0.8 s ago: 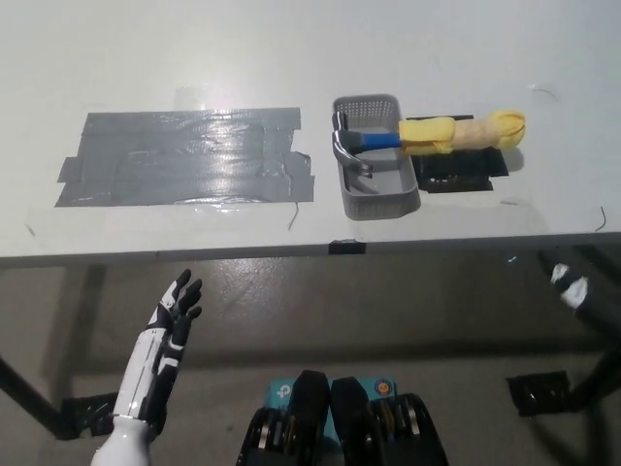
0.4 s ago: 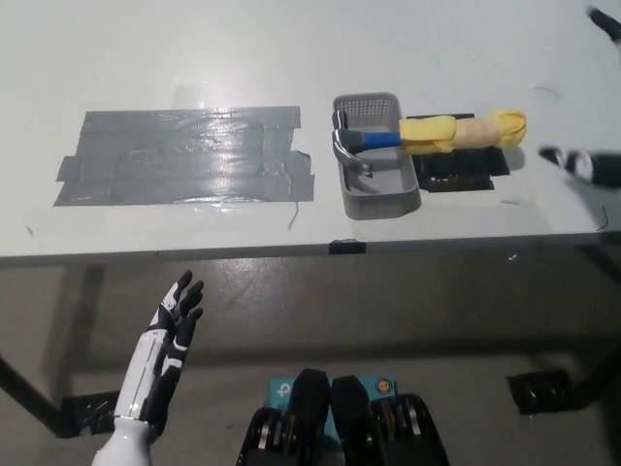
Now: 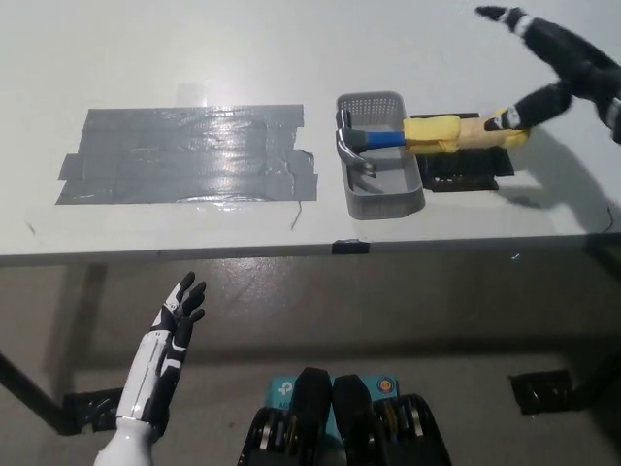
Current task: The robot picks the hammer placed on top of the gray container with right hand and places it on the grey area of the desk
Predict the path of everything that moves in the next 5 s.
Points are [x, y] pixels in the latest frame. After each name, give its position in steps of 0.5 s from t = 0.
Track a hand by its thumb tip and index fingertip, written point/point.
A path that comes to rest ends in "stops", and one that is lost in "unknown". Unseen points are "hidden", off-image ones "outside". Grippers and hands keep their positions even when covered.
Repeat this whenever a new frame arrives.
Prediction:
hammer with yellow-wrapped handle: [432, 137] [432, 137] [432, 137] [434, 139] [438, 137] [447, 103] [397, 51] [261, 48] [173, 121] [210, 175] [230, 207]
left robot hand: [202, 312]/[192, 273] [209, 310]/[200, 272] [207, 309]/[199, 271] [208, 310]/[201, 271] [209, 311]/[203, 273] [211, 308]/[204, 269] [211, 299]/[204, 261] [213, 298]/[207, 260] [218, 301]/[213, 263] [225, 306]/[221, 267] [229, 307]/[226, 268]
right robot hand: [486, 125]/[476, 10] [452, 152]/[419, 75] [452, 186]/[424, 113] [440, 179]/[425, 111] [435, 170]/[426, 105] [440, 135]/[428, 68] [392, 87]/[376, 17] [267, 89]/[239, 19] [184, 158]/[150, 94] [218, 207]/[189, 149] [231, 229]/[201, 147]

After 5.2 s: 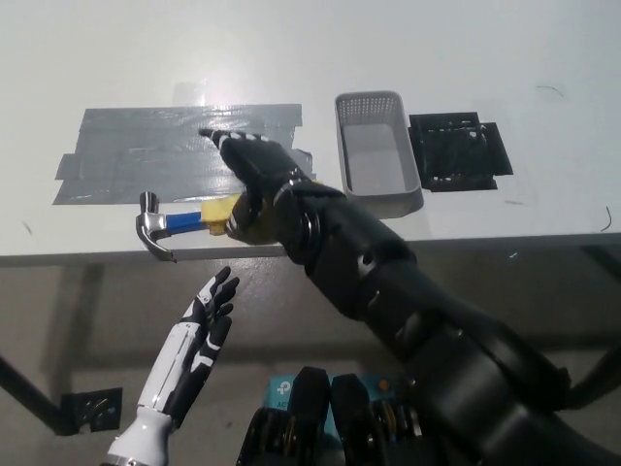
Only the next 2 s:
left robot hand: [230, 306]/[228, 267] [232, 304]/[230, 264] [233, 291]/[231, 251] stops
right robot hand: [231, 231]/[200, 131] [153, 56]/[165, 0] [263, 64]/[306, 5] [403, 221]/[450, 87] [443, 322]/[513, 198]

